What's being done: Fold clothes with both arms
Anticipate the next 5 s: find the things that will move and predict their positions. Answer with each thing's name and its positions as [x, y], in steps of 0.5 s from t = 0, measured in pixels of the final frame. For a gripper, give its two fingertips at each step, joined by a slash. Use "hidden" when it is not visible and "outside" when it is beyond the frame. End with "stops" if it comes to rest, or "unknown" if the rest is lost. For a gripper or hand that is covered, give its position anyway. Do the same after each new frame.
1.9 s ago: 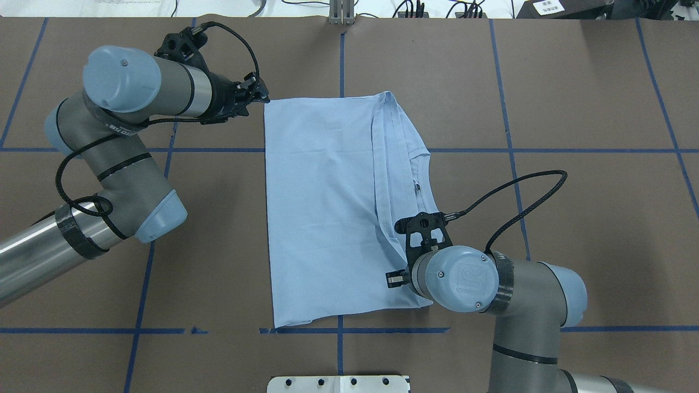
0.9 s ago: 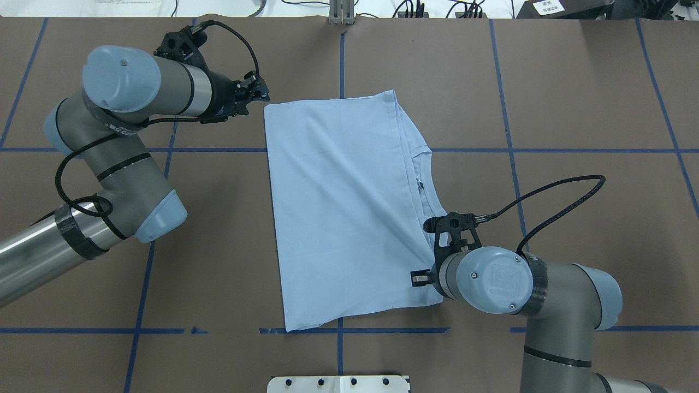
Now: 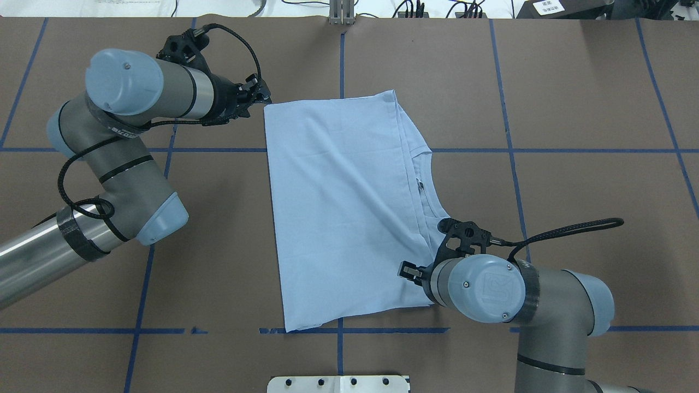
robot's left gripper: [248, 112]/[269, 100] [250, 115]/[270, 102] [251, 114]/[271, 102] [251, 114]/[271, 101] [251, 113]/[272, 101] [252, 114]/[272, 101] [253, 115]/[273, 102] [254, 116]/[274, 103] [253, 160]/[273, 147] [259, 262]/[281, 248] [261, 318]/[284, 305]
robot's right gripper: [410, 274]/[443, 286] [407, 272]/[438, 291] [408, 273]/[439, 292] [408, 274]/[433, 290] [408, 276]/[431, 290] [409, 276]/[429, 289] [417, 278]/[423, 282] [412, 279]/[414, 280] [403, 289]/[405, 291] [404, 302]/[406, 304] [403, 301]/[405, 302]

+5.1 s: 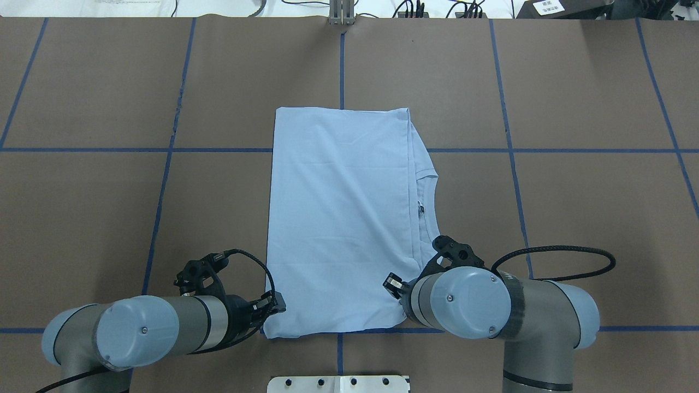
light blue shirt: [349, 223] [349, 223] [349, 223] [350, 223] [351, 226] [352, 212] [352, 187] [352, 174] [350, 170] stops
robot's left gripper: [261, 319]/[284, 306] [260, 329]/[284, 316] [263, 335]/[283, 324] [274, 333]/[278, 332] [281, 332]/[283, 331] [286, 300]/[287, 299] [277, 192]/[278, 191] [273, 154]/[274, 153] [269, 108]/[272, 107] [228, 76]/[260, 65] [177, 78]/[214, 73]
robot's right gripper: [403, 300]/[405, 302] [404, 297]/[406, 299] [404, 297]/[406, 298] [405, 296]/[407, 298] [404, 293]/[406, 294] [413, 277]/[415, 278] [407, 201]/[409, 203] [396, 152]/[398, 154] [388, 116]/[391, 118] [407, 56]/[438, 72] [490, 66]/[526, 77]

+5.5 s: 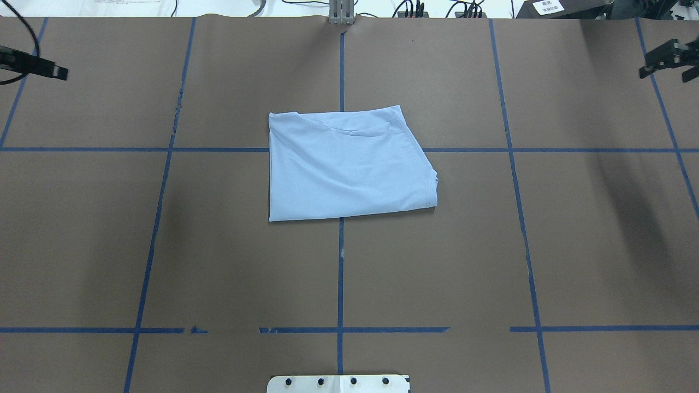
robot's left gripper: [27, 66]/[65, 75] outside outside outside outside outside outside outside outside stops
robot's right gripper: [640, 75]/[680, 79] outside outside outside outside outside outside outside outside outside outside

